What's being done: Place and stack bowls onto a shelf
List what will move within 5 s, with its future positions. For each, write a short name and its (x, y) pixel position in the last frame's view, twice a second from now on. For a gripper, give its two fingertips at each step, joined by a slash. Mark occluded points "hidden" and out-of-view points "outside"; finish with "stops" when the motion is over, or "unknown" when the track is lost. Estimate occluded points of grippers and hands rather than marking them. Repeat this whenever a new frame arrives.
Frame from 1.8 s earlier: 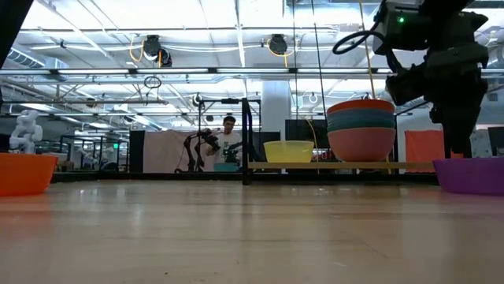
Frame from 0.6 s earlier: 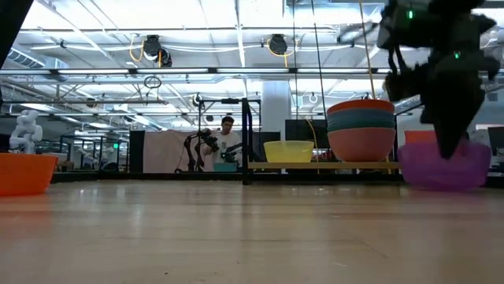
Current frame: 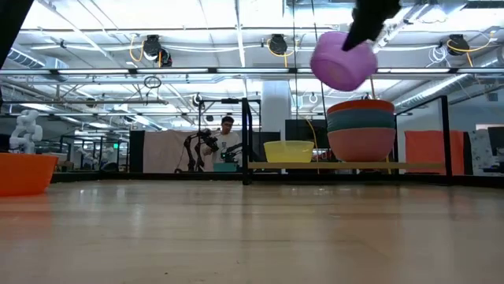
purple bowl: (343, 62) (291, 74) (287, 119) (288, 136) (288, 138) (288, 137) (288, 141) (288, 148) stops
robot's left gripper: outside outside outside outside outside outside outside (209, 2)/outside (199, 20)/(202, 17) (148, 53)/(154, 51) (68, 96)/(76, 99)
robot's right gripper: (344, 65)/(344, 65) (289, 77)/(289, 77) (286, 126)/(286, 126) (287, 146)/(287, 146) (284, 142)/(284, 142) (275, 111)/(274, 112) (273, 131)/(272, 129) (278, 105)/(277, 104) (305, 15)/(303, 17) outside outside

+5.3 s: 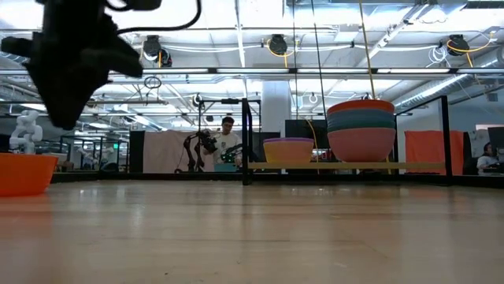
small orange bowl: (11, 174) (11, 174) (9, 174) (51, 133) (155, 65) (225, 60) (271, 82) (282, 109) (283, 139) (283, 142) (283, 144)
robot's left gripper: (57, 125)/(65, 127) (28, 152)/(37, 155) (16, 175)/(23, 179) (53, 156)/(53, 156) (181, 58)/(181, 58) (240, 56)/(240, 56) (284, 90)/(284, 90) (292, 108)/(292, 108) (292, 140)/(292, 140) (292, 132)/(295, 132) (282, 72)/(286, 70)
robot's right gripper: outside outside outside outside outside outside (350, 0)/(349, 1) (351, 4)/(350, 5) stops

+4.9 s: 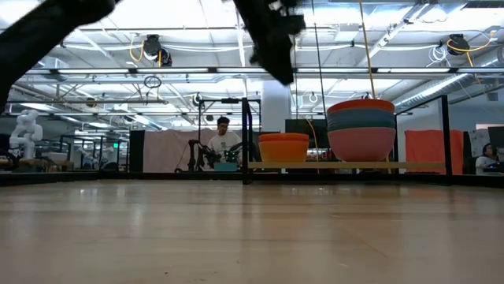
lime green bowl: hidden hidden hidden hidden hidden hidden hidden (28, 84) (132, 66) (224, 61) (261, 72)
robot's left gripper: (289, 89)/(293, 88) (228, 35)/(234, 29) outside outside outside outside outside outside (166, 68)/(166, 68) (248, 46)/(248, 46) (281, 59)/(281, 59)
robot's right gripper: (352, 7)/(351, 7) (352, 6)/(350, 6) (352, 6)/(351, 6) (352, 6)/(351, 6) (352, 5)/(351, 7) (350, 1)/(349, 3) (350, 1)/(349, 3) (350, 1)/(349, 3) (354, 2)/(355, 3) outside (372, 4)/(375, 4)

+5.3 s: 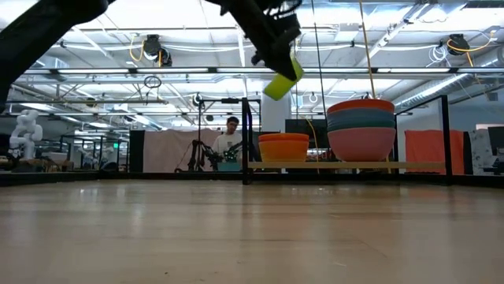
lime green bowl: (283, 79) (284, 105) (285, 125) (283, 125) (279, 121) (281, 117) (282, 122) (283, 131) (283, 139) stops
robot's left gripper: (294, 79)/(294, 79) (297, 108)/(297, 108) (294, 133)/(295, 133) (295, 125)/(297, 125) (294, 113)/(296, 112) (294, 117)/(294, 117) (292, 118)/(295, 117) (295, 84)/(298, 83) (268, 12)/(268, 12) (228, 8)/(228, 8) (222, 12)/(222, 12)
robot's right gripper: (372, 5)/(375, 5) (372, 5)/(375, 5) (372, 5)/(375, 5) (372, 6)/(375, 5) (371, 9)/(374, 8) (371, 9)/(374, 8) (371, 9)/(374, 8) (372, 9)/(374, 8) (380, 7)/(381, 6) (394, 25)/(394, 25) (421, 98)/(421, 98)

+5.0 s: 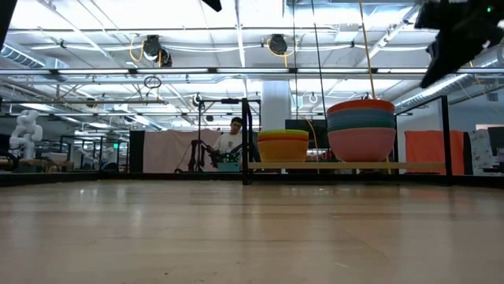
purple bowl: (283, 148) (283, 148) (284, 148) (285, 148) (286, 148) (288, 148) (295, 148) stops
small orange bowl: (283, 144) (283, 144) (284, 144) (285, 144) (286, 144) (288, 144) (295, 144) stops
lime green bowl: (283, 140) (284, 140) (284, 140) (285, 140) (286, 140) (288, 140) (295, 140) stops
yellow bowl: (283, 151) (283, 151) (284, 151) (285, 151) (286, 151) (288, 151) (295, 151) stops
wooden shelf with black frame: (346, 151) (347, 151) (348, 151) (349, 151) (349, 151) (351, 152) (357, 152) stops
robot's left gripper: (222, 12)/(222, 12) (219, 14)/(219, 14) (218, 14)/(218, 14) (216, 16)/(216, 16) (214, 17)/(214, 17) (211, 18)/(211, 18) (205, 21)/(205, 21) (184, 3)/(184, 3) outside outside outside
robot's right gripper: (421, 98)/(421, 98) (426, 112)/(426, 112) (432, 109)/(432, 109) (419, 111)/(419, 111) (427, 131)/(427, 131) (438, 139)/(438, 139) (416, 130)/(416, 130) (409, 71)/(409, 71) (425, 27)/(425, 27) outside outside

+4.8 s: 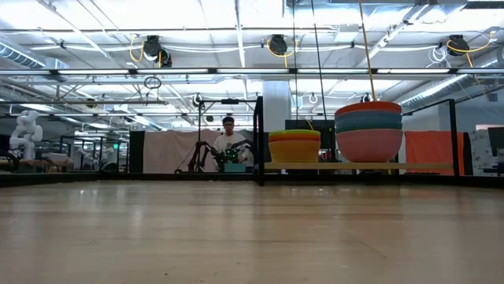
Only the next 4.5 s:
robot's left gripper: outside outside outside (23, 1)/(23, 0) (82, 10)/(82, 10) (119, 34)/(119, 34) (131, 70)/(131, 70) (134, 86)/(134, 86) (137, 109)/(137, 108) (137, 117)/(137, 117)
robot's right gripper: outside outside outside outside (429, 22)/(429, 22) (397, 34)/(397, 34) (380, 81)/(380, 81) (378, 105)/(378, 105) (378, 117)/(378, 117) (378, 117)/(378, 117)

